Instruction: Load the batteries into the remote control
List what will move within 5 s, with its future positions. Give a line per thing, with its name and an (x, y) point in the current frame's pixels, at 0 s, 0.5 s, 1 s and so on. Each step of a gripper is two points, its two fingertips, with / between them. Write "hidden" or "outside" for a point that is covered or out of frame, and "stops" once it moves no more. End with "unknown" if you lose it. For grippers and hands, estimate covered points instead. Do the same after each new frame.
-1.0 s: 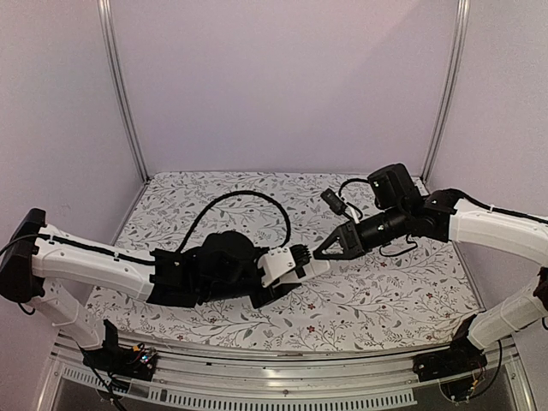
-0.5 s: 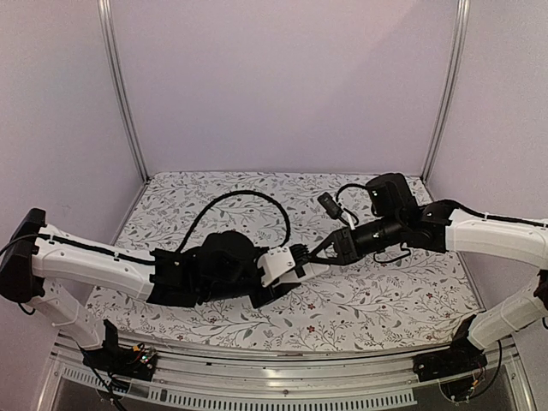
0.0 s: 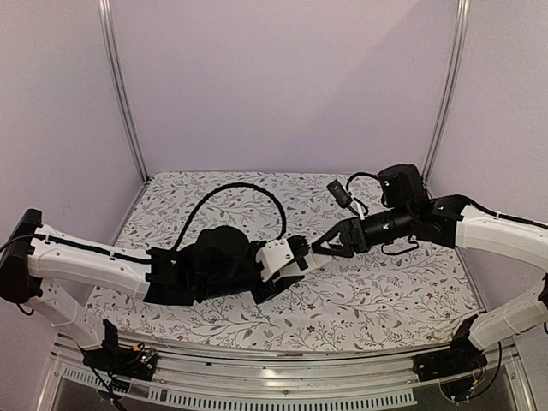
white remote control with red face: (305, 264) (305, 260) (302, 259) (297, 256) (294, 257) (297, 259) (299, 258) (301, 257) (301, 256) stops
robot's left gripper: (291, 254)/(301, 275) (290, 254)/(299, 275) (288, 252)/(297, 274) (282, 252)/(290, 273) (277, 253)/(285, 274) (288, 249)/(296, 271) (289, 248)/(298, 269) (287, 248)/(296, 270) (286, 249)/(295, 271) stops
robot's right gripper: (313, 249)/(321, 245) (324, 249)/(330, 247) (322, 252)/(323, 251) (312, 254)/(313, 254) (304, 257)/(307, 256) (296, 259)/(298, 259) (298, 254)/(305, 252) (316, 240)/(322, 238) (317, 244)/(318, 244) (312, 250)/(315, 249) (311, 250)/(312, 249)

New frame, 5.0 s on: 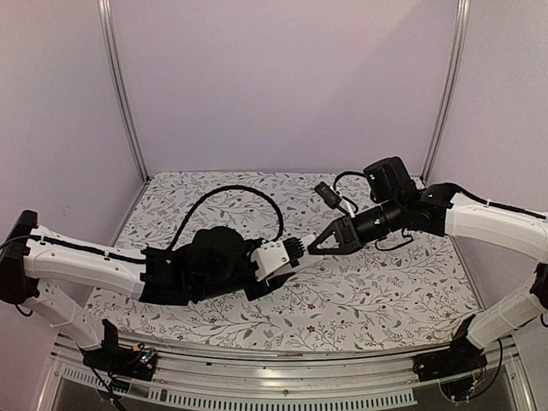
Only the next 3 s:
white remote control with red face: (296, 255) hidden hidden (363, 228) stops
robot's left gripper: (283, 250)/(292, 272) (253, 211)/(280, 245) (231, 203)/(260, 235) (223, 199)/(254, 231) (213, 193)/(245, 225) (204, 191)/(238, 215) (155, 205)/(187, 207)
robot's right gripper: (311, 250)/(312, 249) (339, 193)/(343, 191) (359, 217)/(362, 214) (356, 231)/(363, 219) (347, 245)/(360, 222) (343, 207)/(369, 193) (427, 213)/(448, 225)

